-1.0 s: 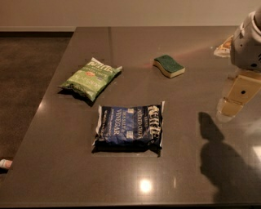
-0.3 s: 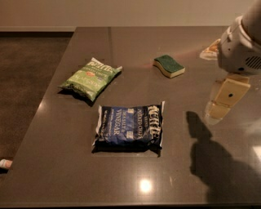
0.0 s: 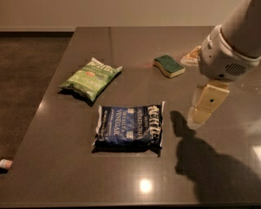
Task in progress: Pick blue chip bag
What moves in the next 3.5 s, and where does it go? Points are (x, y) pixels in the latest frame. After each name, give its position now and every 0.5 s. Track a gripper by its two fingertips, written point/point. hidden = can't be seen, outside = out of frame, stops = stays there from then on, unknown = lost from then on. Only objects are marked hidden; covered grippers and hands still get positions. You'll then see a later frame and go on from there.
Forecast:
blue chip bag: (130, 126) (130, 126) (130, 126) (130, 126) (134, 121) (140, 114) (147, 106) (148, 84)
robot gripper: (193, 127)/(182, 62) (163, 137)/(154, 73) (147, 144)/(139, 83) (139, 150)/(131, 91) (139, 142)/(133, 96) (143, 126)/(140, 98) (148, 111)/(148, 100) (149, 90)/(150, 79)

